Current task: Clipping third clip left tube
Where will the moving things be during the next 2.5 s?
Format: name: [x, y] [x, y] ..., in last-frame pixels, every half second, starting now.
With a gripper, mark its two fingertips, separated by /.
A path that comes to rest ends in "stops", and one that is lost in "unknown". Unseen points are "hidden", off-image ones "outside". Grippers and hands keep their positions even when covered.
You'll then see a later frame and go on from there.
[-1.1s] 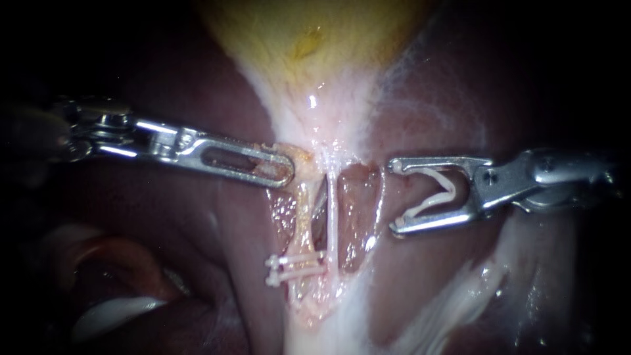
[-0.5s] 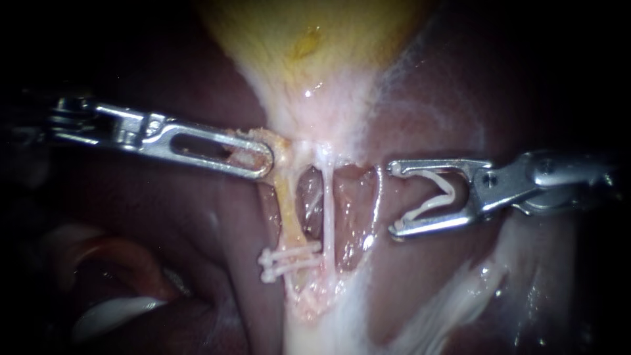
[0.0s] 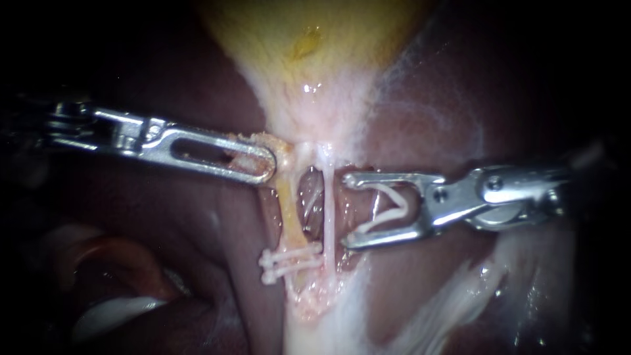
white surgical clip: [380, 209] [332, 217] [299, 229] [283, 230] [290, 214] [292, 209]
right gripper: [342, 178]/[343, 243] [306, 190]/[298, 250] [269, 205]/[265, 259] [249, 209]/[249, 257] [253, 198]/[254, 238] [258, 201]/[258, 218]

